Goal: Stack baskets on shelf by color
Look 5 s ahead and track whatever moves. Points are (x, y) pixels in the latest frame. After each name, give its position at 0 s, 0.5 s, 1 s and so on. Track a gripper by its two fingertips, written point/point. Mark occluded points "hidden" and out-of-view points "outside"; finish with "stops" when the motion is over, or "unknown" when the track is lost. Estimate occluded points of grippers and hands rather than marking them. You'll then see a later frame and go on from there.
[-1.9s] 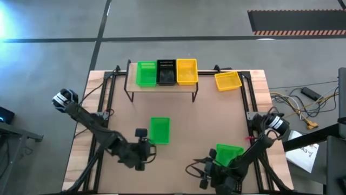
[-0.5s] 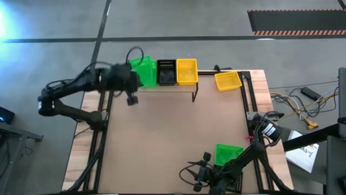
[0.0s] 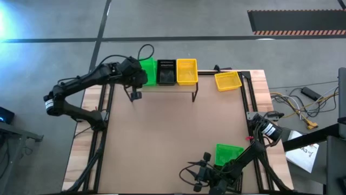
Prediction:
green plastic basket: (229, 156) (229, 156) (229, 156) (229, 156) (229, 156) (229, 156) (229, 156) (205, 146) (177, 128) (153, 91) (146, 63)
robot's left gripper: (145, 81)/(145, 81) (143, 69)/(144, 75) (136, 56)/(136, 57) (134, 59)/(134, 59) (141, 92)/(141, 92) (146, 131)/(146, 132) (155, 144)/(156, 144) (155, 145)/(155, 145) (148, 134)/(148, 135) (147, 119)/(147, 119) (147, 114)/(147, 114)
robot's right gripper: (186, 168)/(188, 162) (186, 168)/(188, 162) (196, 178)/(197, 172) (201, 183)/(202, 179) (218, 170)/(219, 169) (216, 157)/(222, 153) (212, 158)/(219, 155) (207, 155)/(207, 154) (179, 147)/(179, 147) (153, 91)/(153, 91) (150, 71)/(150, 71)

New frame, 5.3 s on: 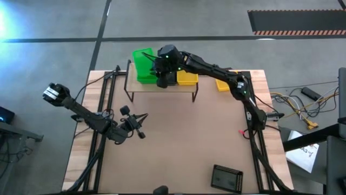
yellow plastic basket: (228, 81) (228, 81) (228, 81) (228, 81) (228, 81) (227, 81) (215, 80) (198, 70) (188, 64) (187, 67) (187, 69)
robot's left gripper: (147, 114)/(147, 114) (147, 112)/(147, 113) (148, 108)/(148, 108) (154, 111)/(154, 111) (160, 115)/(160, 115) (161, 116)/(161, 116) (161, 116)/(161, 117) (161, 117)/(161, 117) (162, 119)/(162, 119) stops
robot's right gripper: (151, 72)/(151, 69) (160, 84)/(160, 79) (193, 121)/(193, 121) (218, 98)/(220, 97) (217, 83)/(222, 81) (217, 85)/(218, 84) (212, 92)/(212, 92) (193, 80)/(193, 80) (189, 76)/(189, 76) (194, 80)/(195, 76) (216, 155)/(216, 154)

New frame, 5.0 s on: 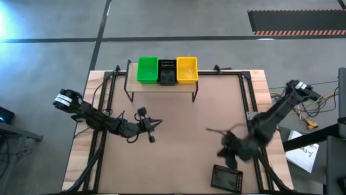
black plastic basket: (227, 179) (226, 178) (189, 153) (165, 136) (163, 135) (162, 132) (164, 134) (164, 106) (163, 67) (167, 68) (167, 69)
robot's left gripper: (162, 120)/(162, 120) (163, 121)/(163, 121) (162, 125)/(162, 125) (153, 131)/(153, 131) (167, 142)/(167, 143) (173, 140)/(175, 147) (170, 144)/(170, 144) (164, 126)/(164, 126) (161, 78)/(161, 78) (165, 78)/(165, 79) (163, 68)/(164, 73)
robot's right gripper: (216, 155)/(216, 154) (219, 183)/(219, 183) (186, 150)/(186, 150) (190, 143)/(190, 143) (203, 139)/(203, 139) (202, 147)/(202, 147) (202, 166)/(202, 166) (196, 170)/(196, 170) (192, 170)/(192, 170) stops

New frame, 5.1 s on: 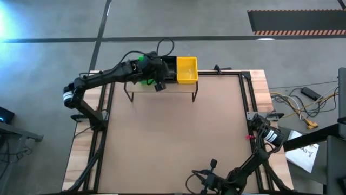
robot's left gripper: (164, 67)/(165, 72) (163, 75)/(165, 80) (155, 105)/(155, 106) (148, 111)/(148, 111) (149, 110)/(149, 110) (147, 110)/(147, 111) (142, 102)/(142, 102) (136, 106)/(136, 106) (138, 113)/(138, 113) stops
robot's right gripper: (192, 171)/(192, 171) (192, 174)/(192, 174) (192, 167)/(192, 167) (212, 136)/(212, 136) (221, 128)/(221, 128) (218, 118)/(218, 118) (217, 118)/(217, 118) (217, 116)/(217, 116) (217, 116)/(217, 116) (218, 112)/(218, 112) (216, 117)/(216, 117)

